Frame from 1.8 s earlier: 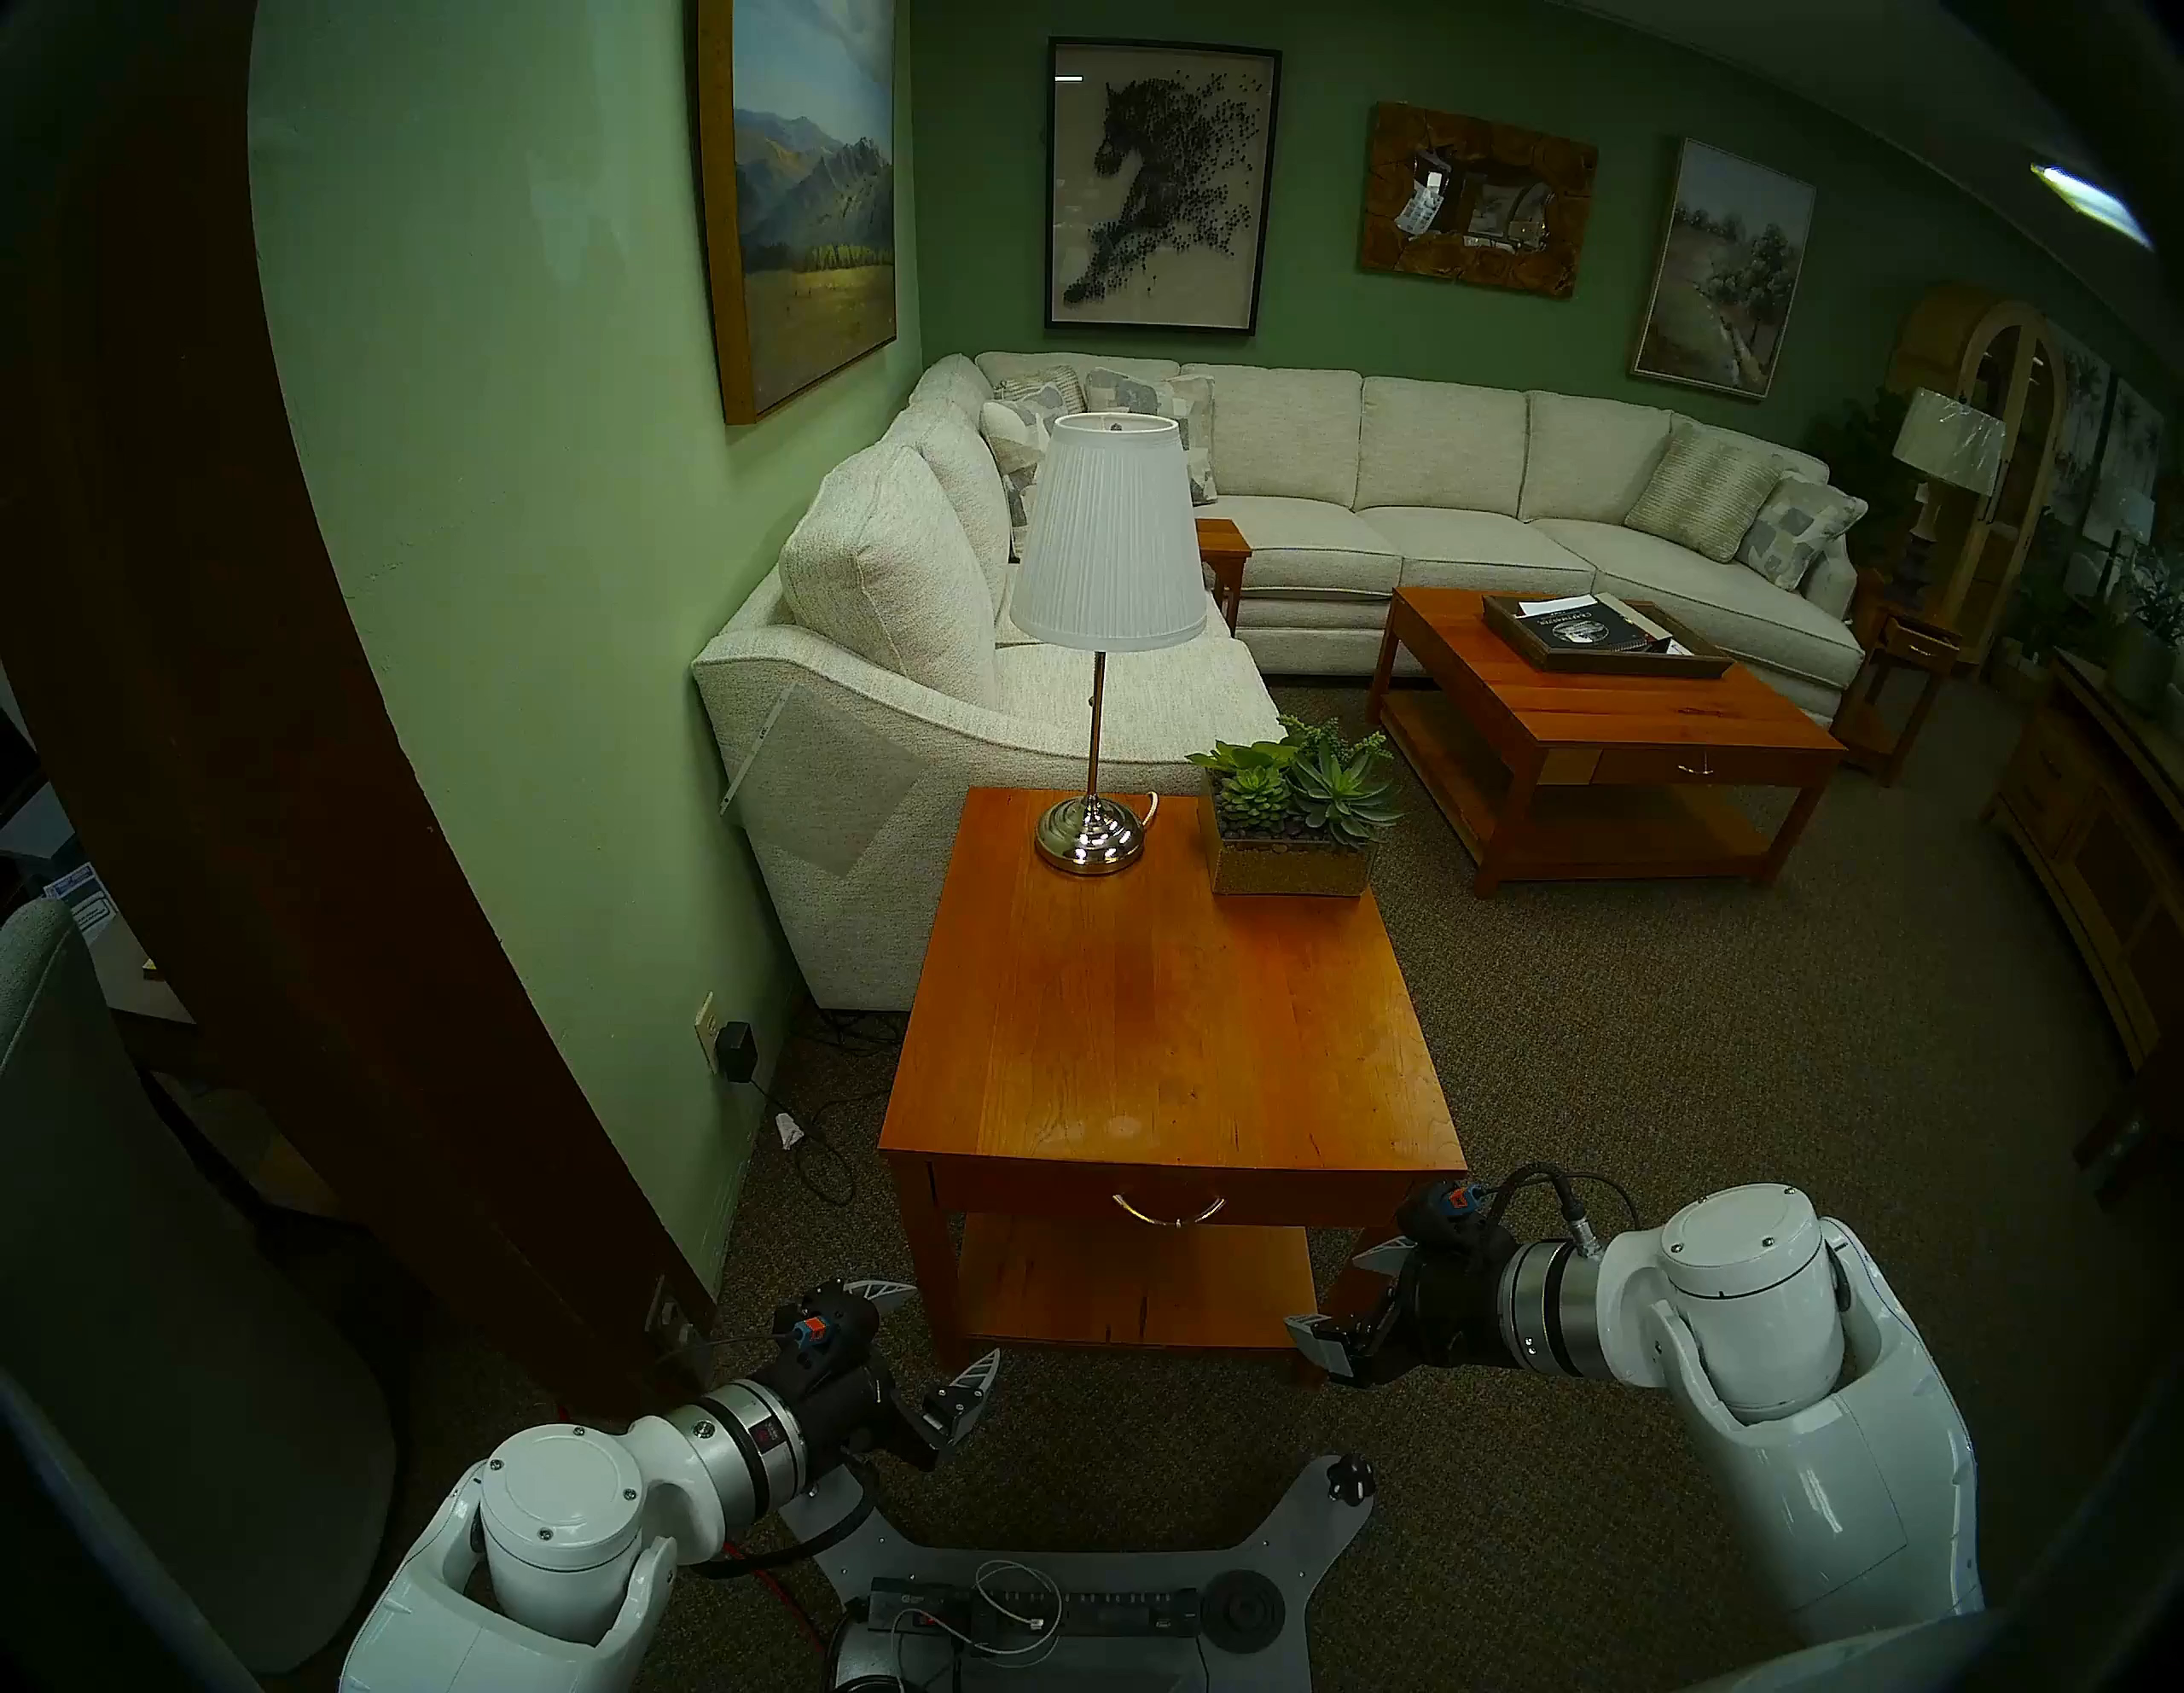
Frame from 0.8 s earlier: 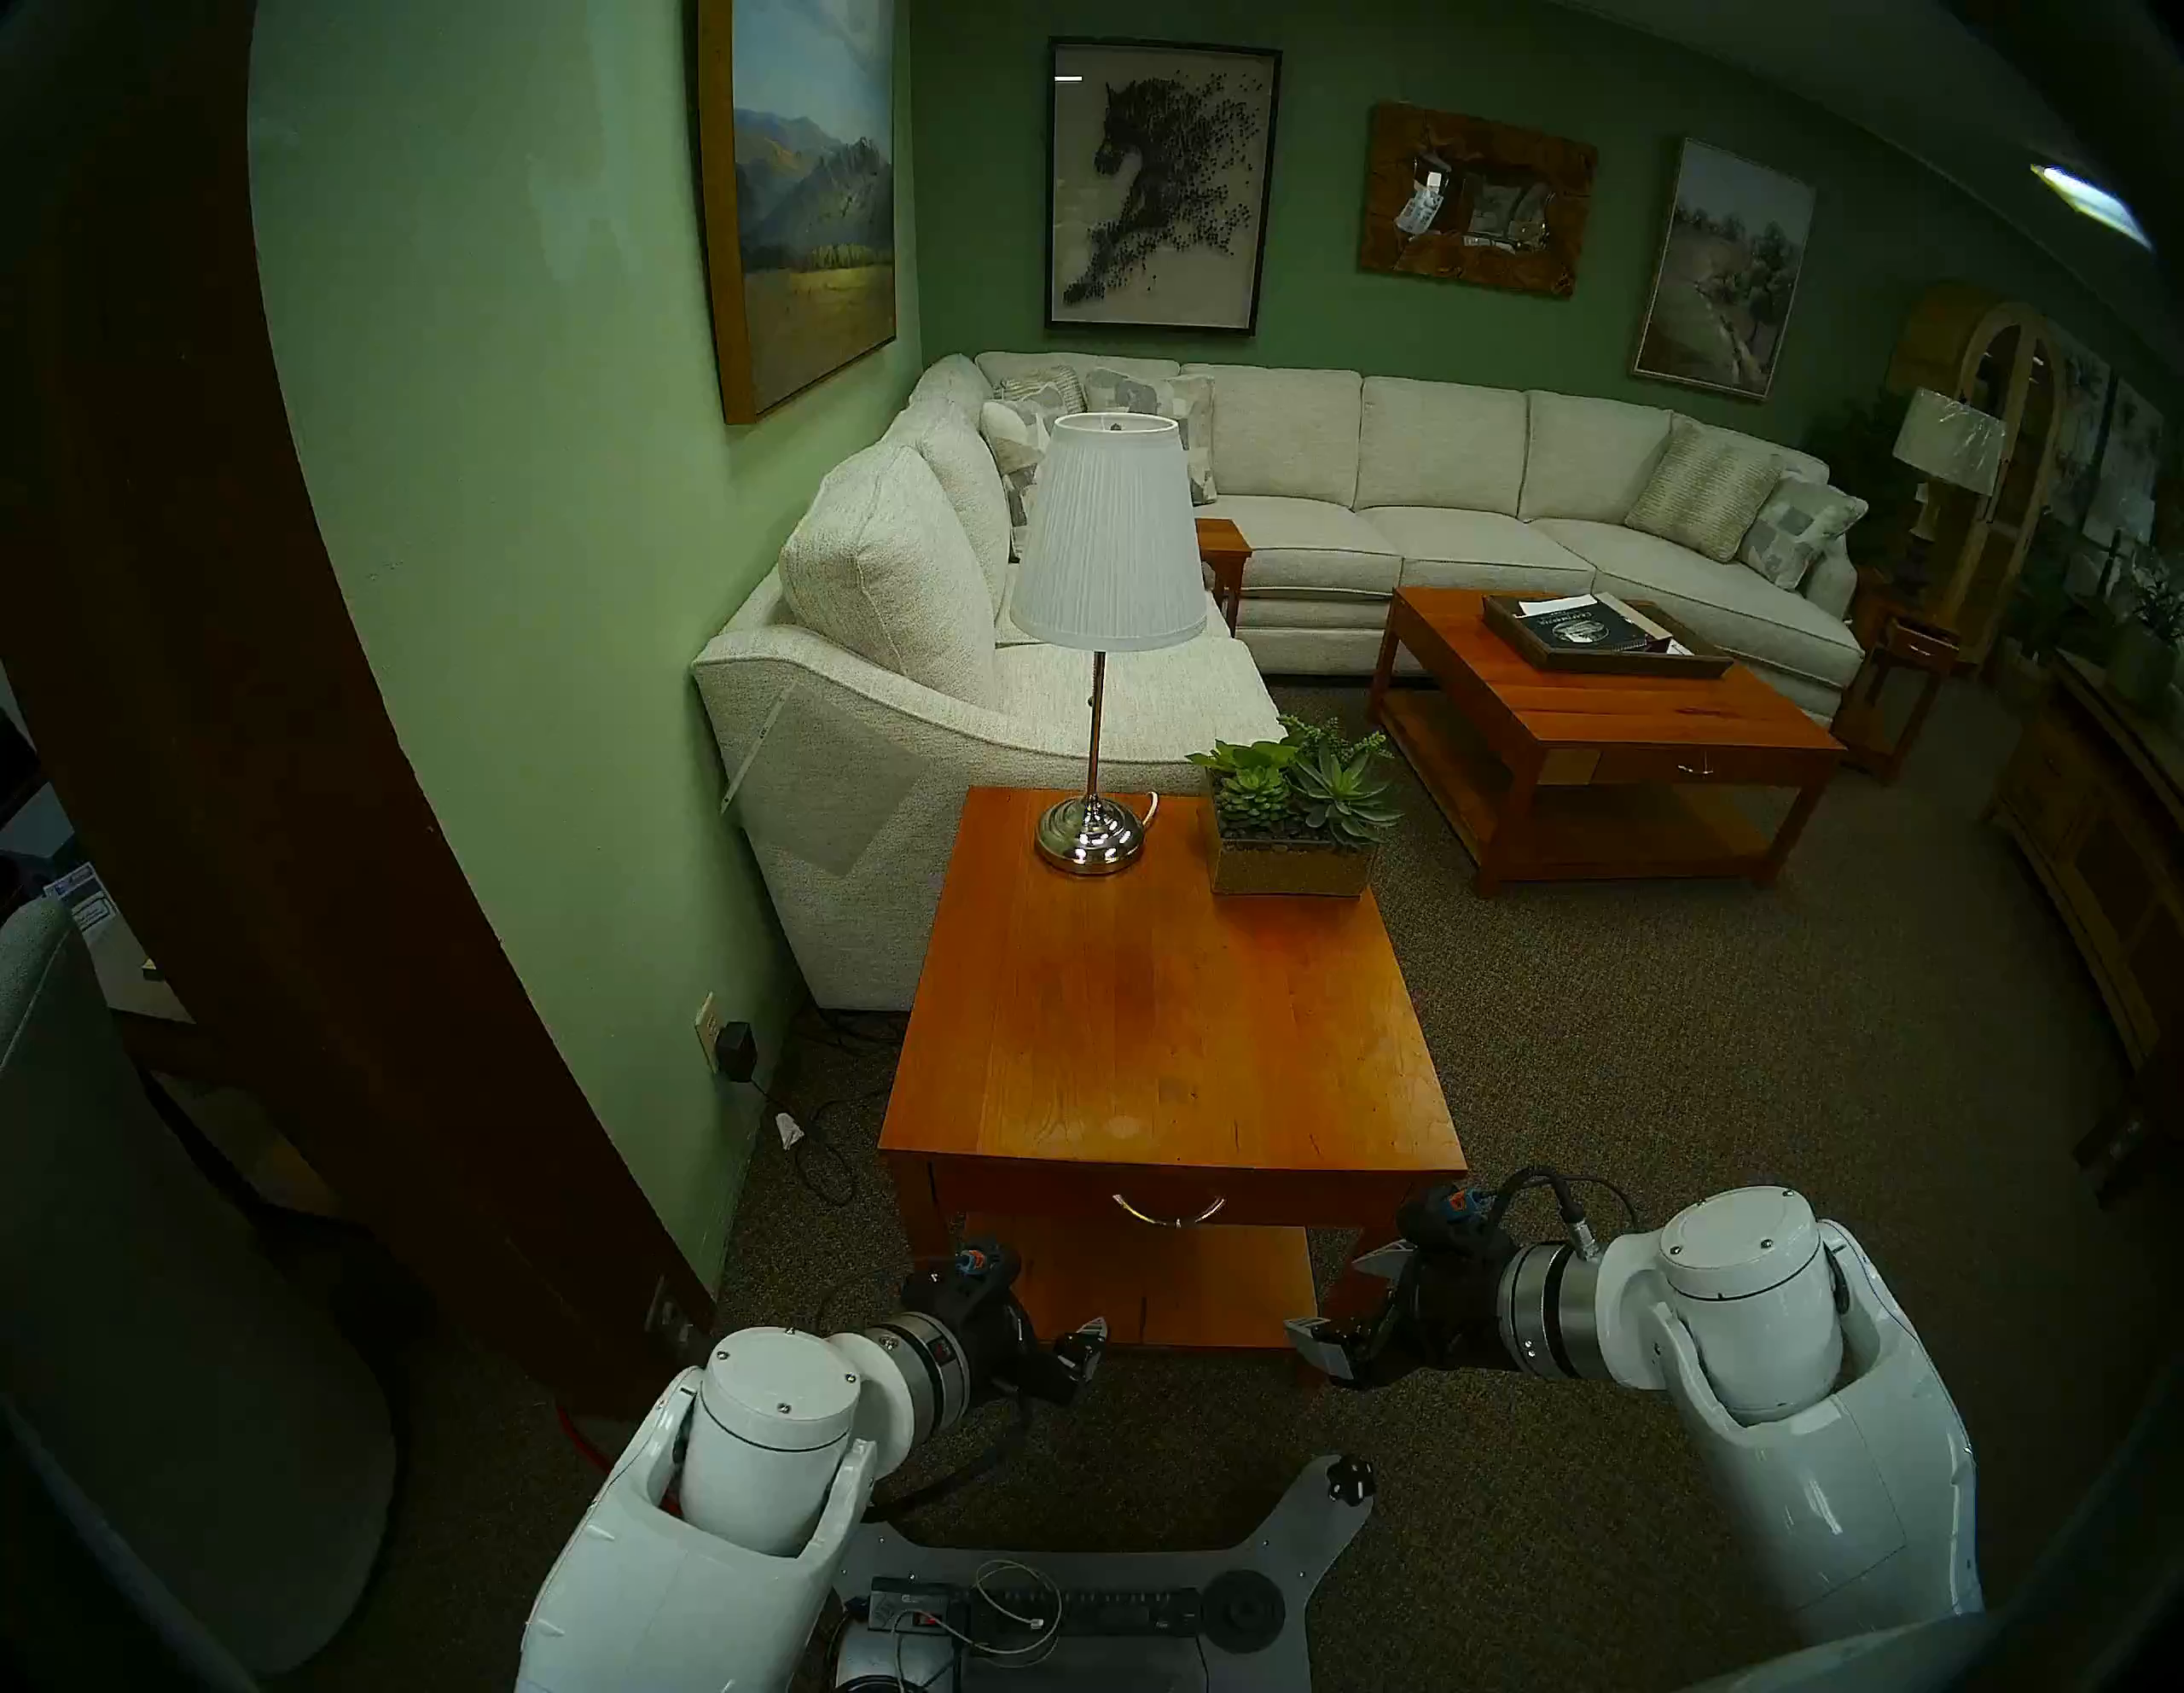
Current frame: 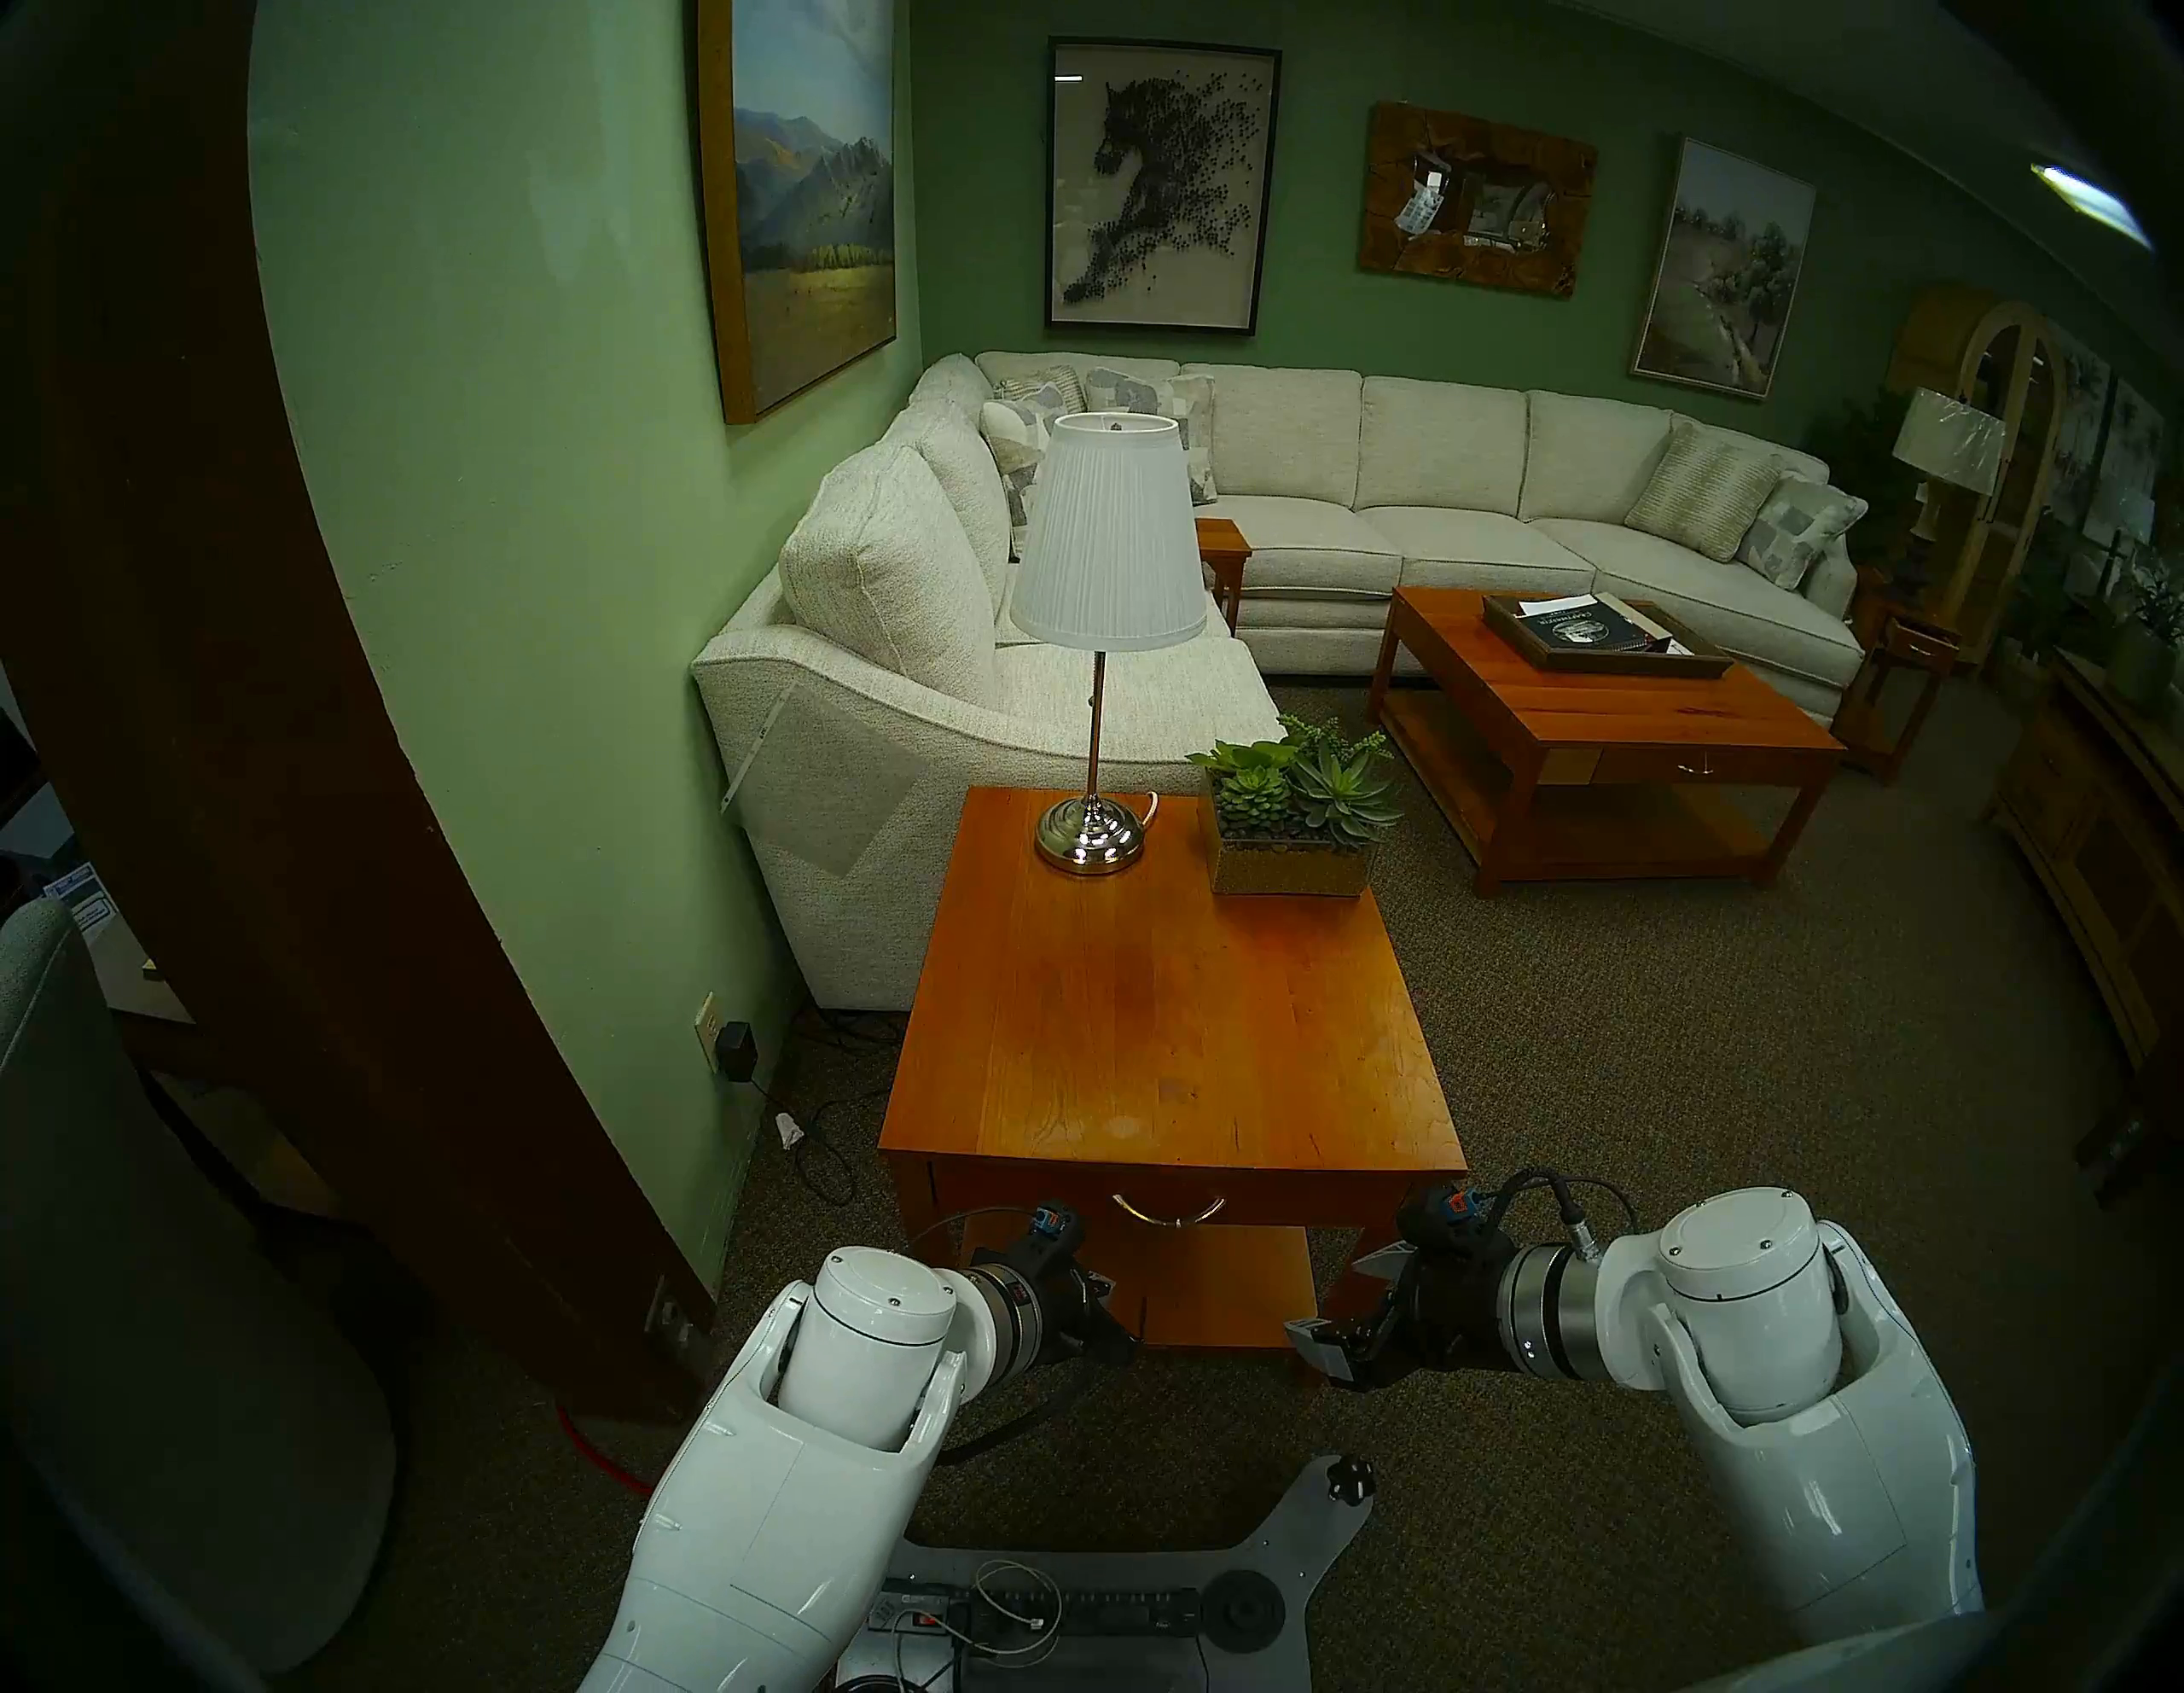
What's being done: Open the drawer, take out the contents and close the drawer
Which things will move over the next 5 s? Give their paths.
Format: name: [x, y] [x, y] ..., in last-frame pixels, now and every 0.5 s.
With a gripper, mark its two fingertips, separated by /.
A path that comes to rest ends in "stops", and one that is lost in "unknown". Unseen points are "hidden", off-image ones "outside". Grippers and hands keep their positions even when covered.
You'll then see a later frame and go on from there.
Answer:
robot's left gripper: [1084, 1284]/[1097, 1291] [1133, 1270]/[1136, 1272] [1156, 1252]/[1158, 1254] [1165, 1224]/[1168, 1226] [1174, 1206]/[1176, 1208] [1172, 1211]/[1175, 1212] [1175, 1205]/[1178, 1206] [1173, 1213]/[1176, 1214] [1166, 1260]/[1168, 1262] [1140, 1341]/[1143, 1343] [1165, 1265]/[1168, 1266]

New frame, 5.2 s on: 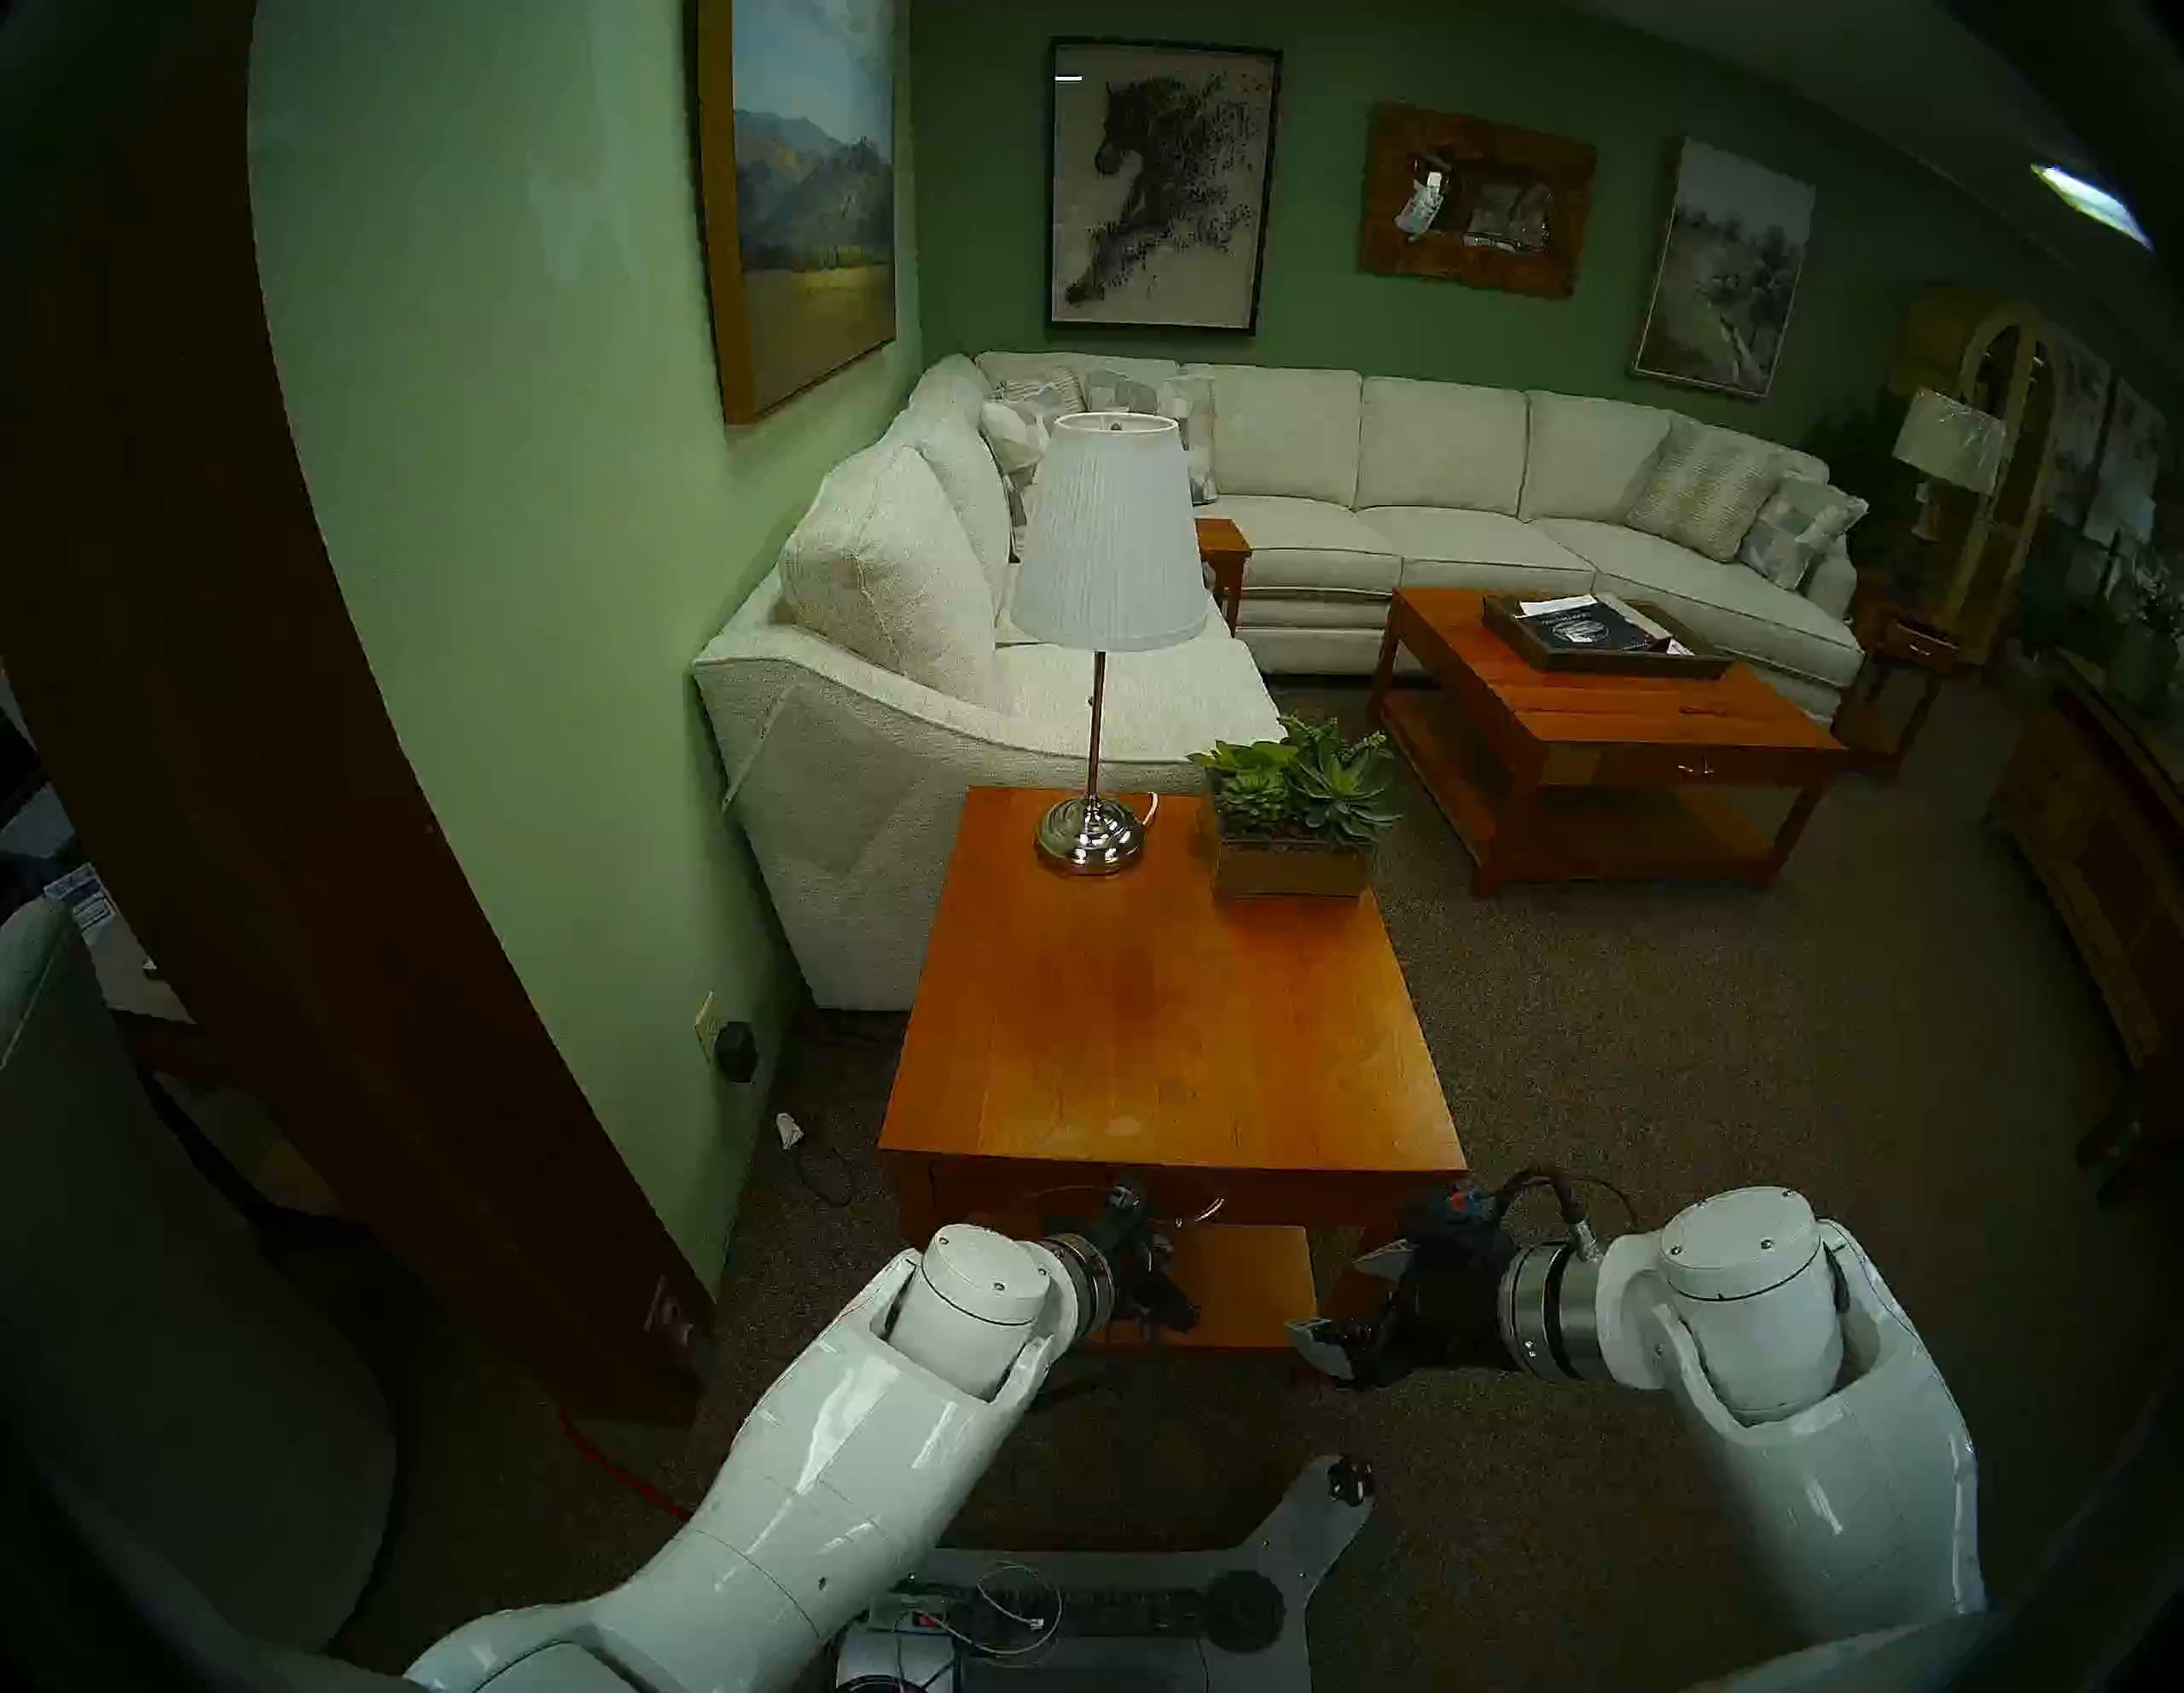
robot's left gripper: [1152, 1249]/[1155, 1251] [1150, 1234]/[1153, 1237] [1162, 1209]/[1165, 1211] [1161, 1217]/[1164, 1219] [1159, 1206]/[1162, 1208] [1158, 1209]/[1160, 1212] [1164, 1209]/[1166, 1211] [1166, 1210]/[1168, 1213] [1165, 1212]/[1167, 1214] stops

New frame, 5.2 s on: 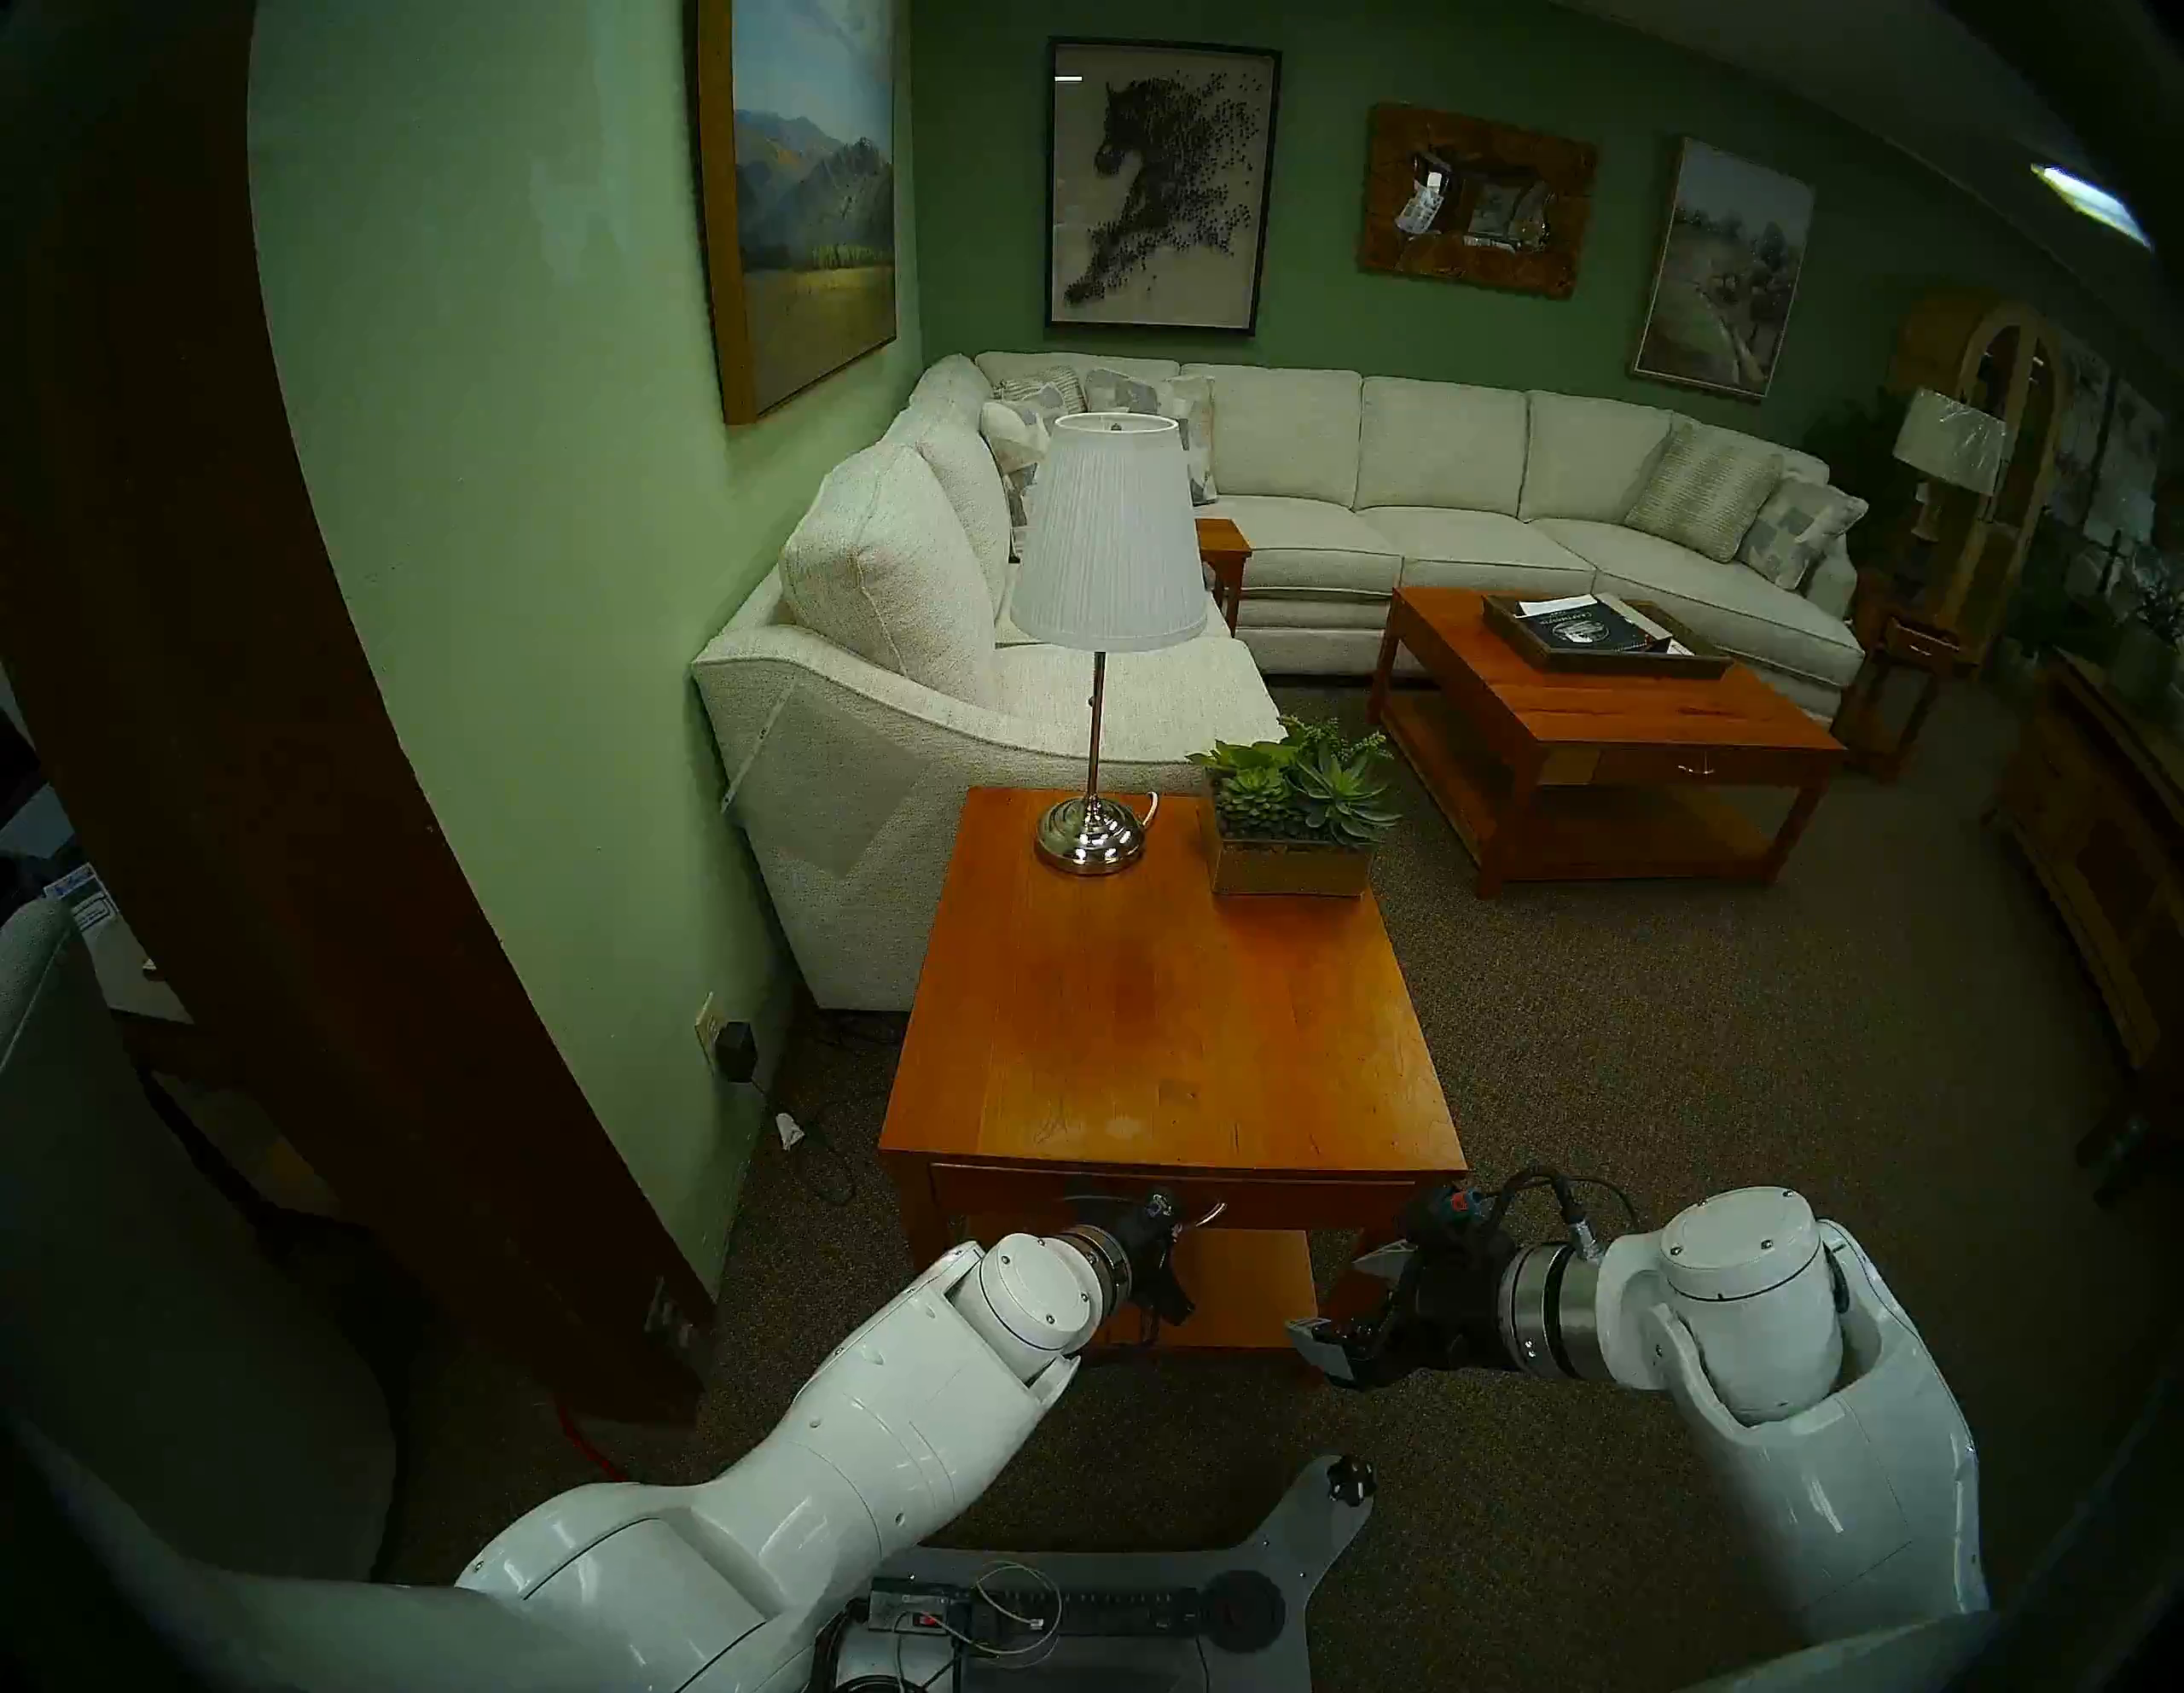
wooden drawer: [1167, 1198] [1170, 1206] [1170, 1214] [1170, 1225] [1173, 1248] [1176, 1282] [1177, 1316] [1177, 1338] stops
white rectangular card package: hidden hidden hidden [1085, 1142] [1082, 1177] [1080, 1232] [1078, 1291] [1078, 1335] stops
clear blister pack with white label: hidden hidden hidden [1208, 1138] [1211, 1174] [1215, 1229] [1220, 1287] [1225, 1331] stops
robot's left gripper: [1158, 1232]/[1161, 1234] [1159, 1251]/[1161, 1254] [1158, 1274]/[1160, 1277] [1156, 1299]/[1158, 1302] [1155, 1339]/[1157, 1342] [1153, 1416]/[1154, 1419] [1140, 1507]/[1141, 1511] [1065, 1568]/[1067, 1572] [1049, 1541]/[1050, 1544] [1025, 1466]/[1027, 1470] [1002, 1352]/[1063, 1431]

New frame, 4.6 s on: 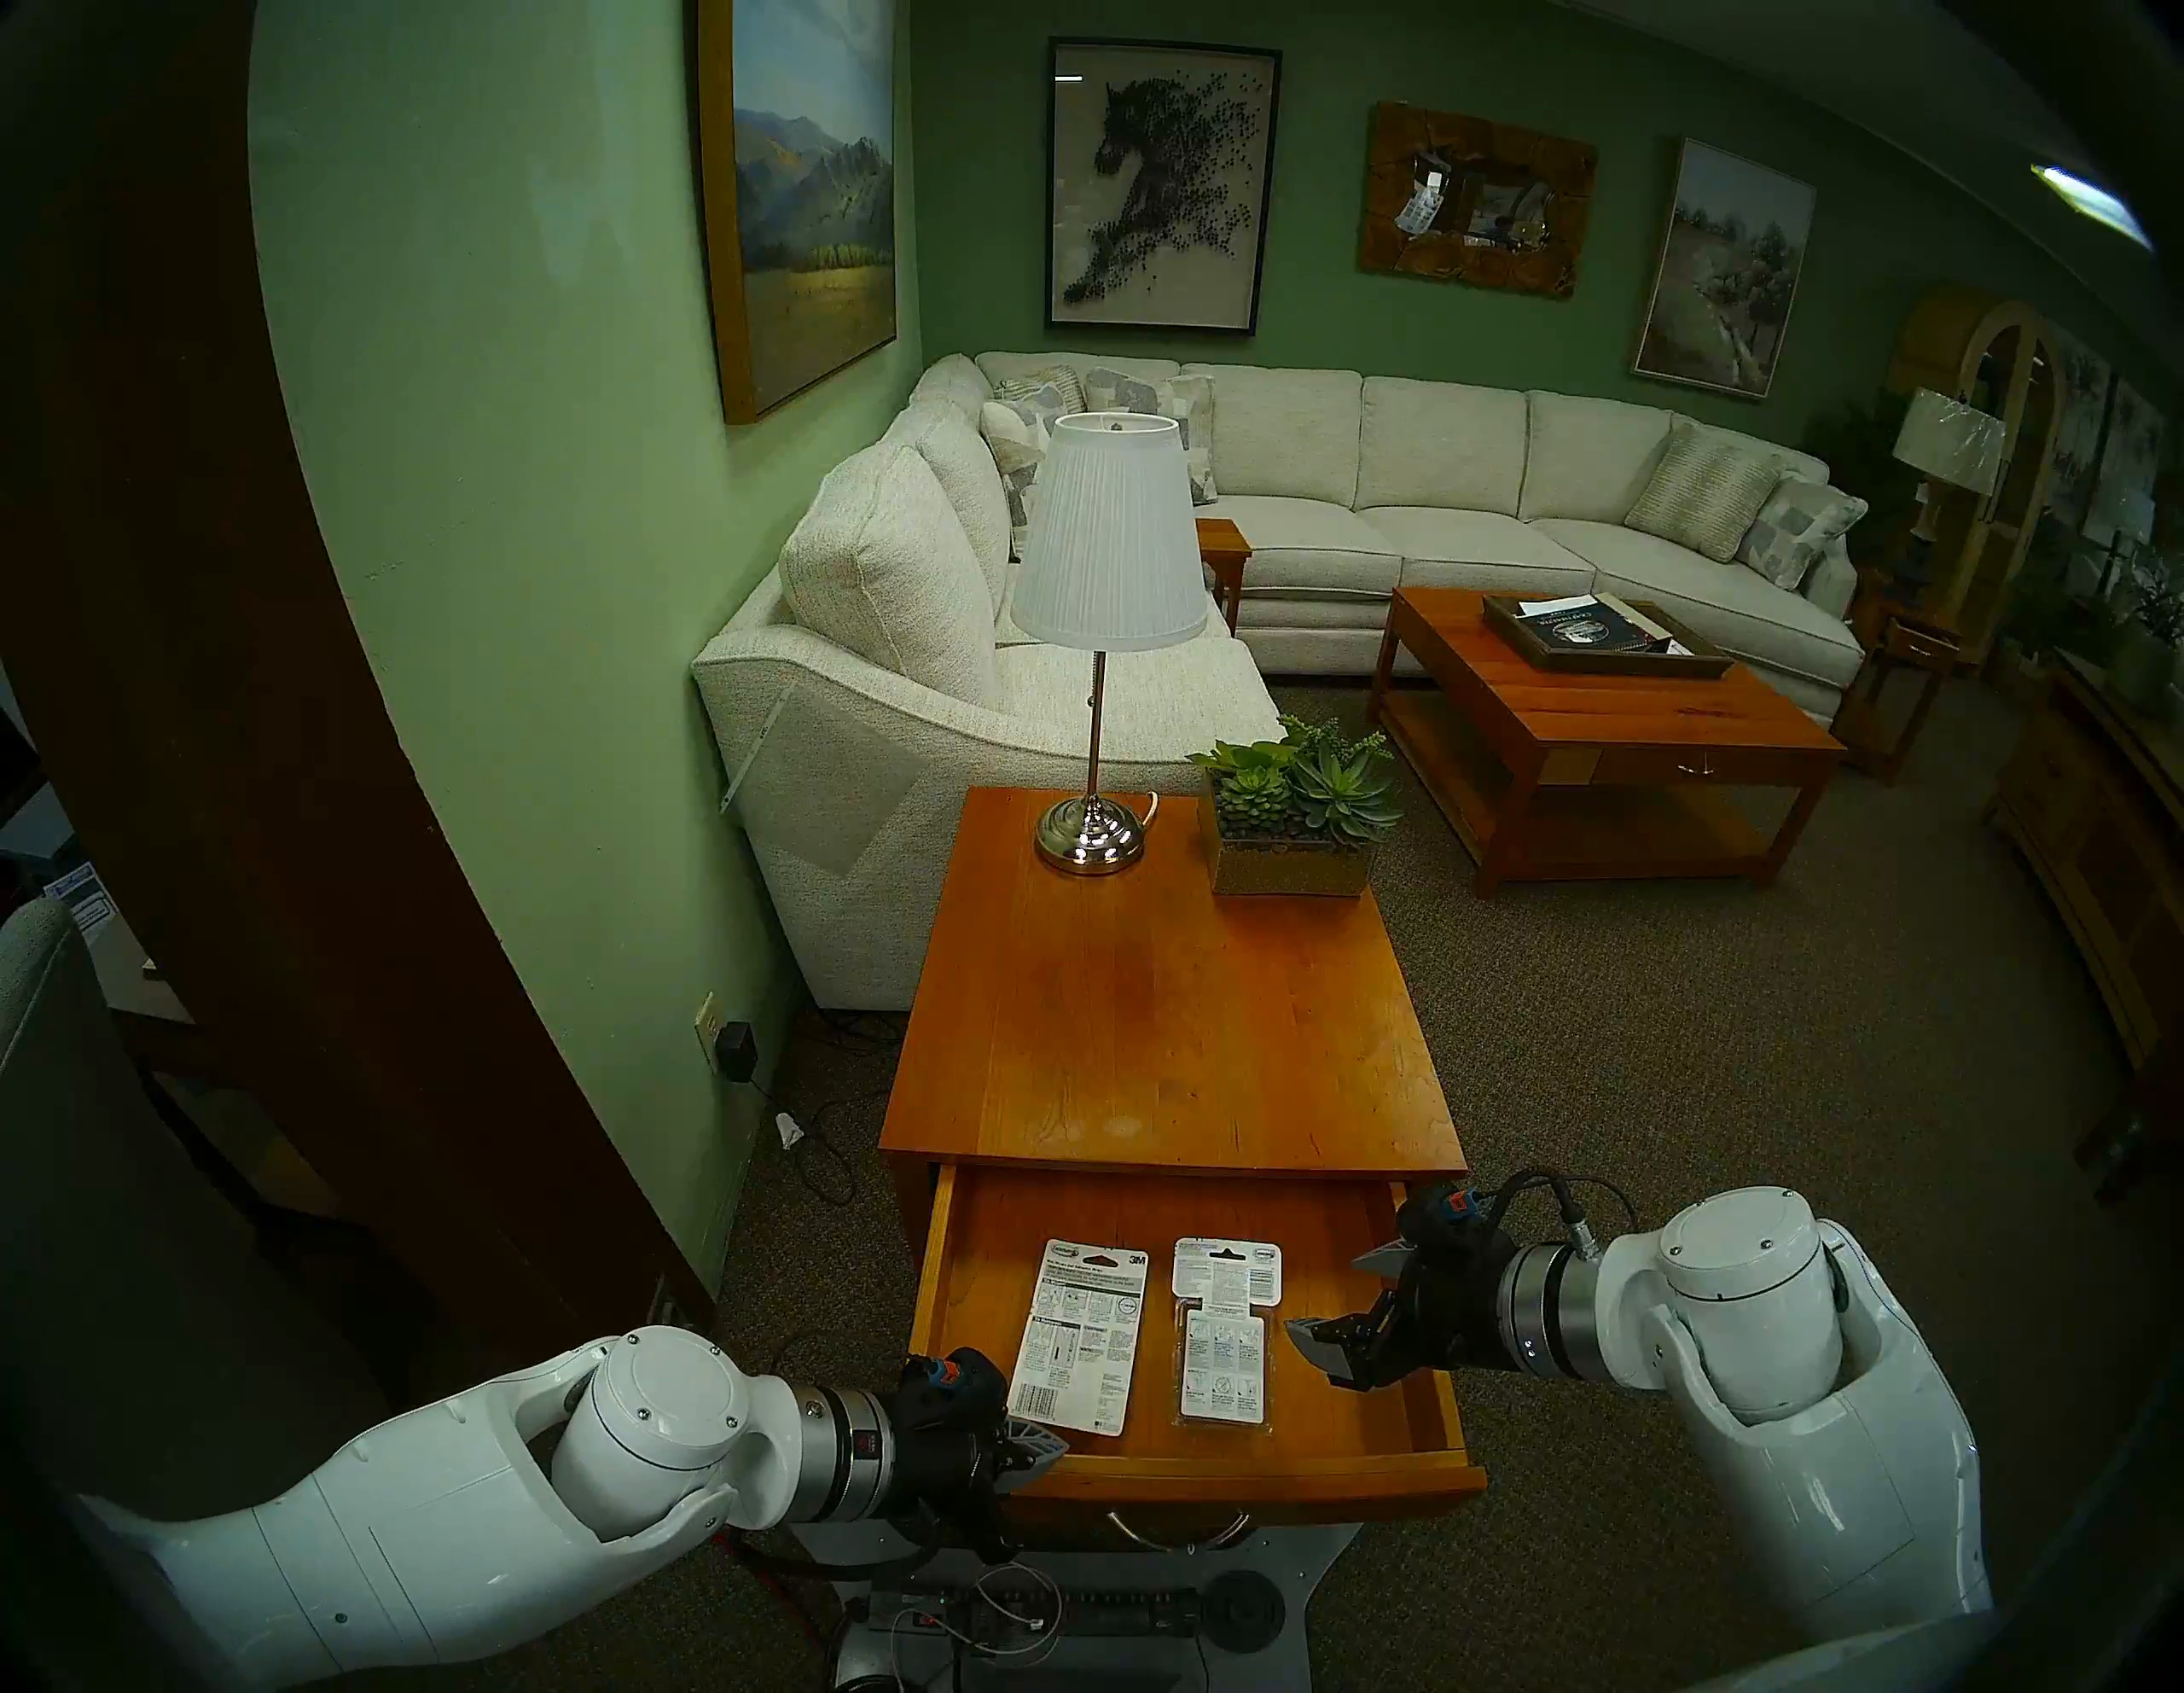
white rectangular card package: [1078, 1335] [1078, 1335] [1078, 1335] [1078, 1335] [1078, 1335] [1084, 1333] [1091, 1326] [1105, 1304] [1123, 1253] [1135, 1177] [1135, 1105]
robot's left gripper: [1025, 1443]/[1027, 1446] [1000, 1347]/[1064, 1419] [1000, 1308]/[1072, 1362] [1006, 1289]/[1082, 1333] [1007, 1295]/[1083, 1335] [1026, 1302]/[1101, 1341] [1072, 1304]/[1092, 1314] [1094, 1286]/[1105, 1291] [1109, 1233]/[1120, 1239] [1122, 1152]/[1134, 1155] [1123, 1079]/[1135, 1080]

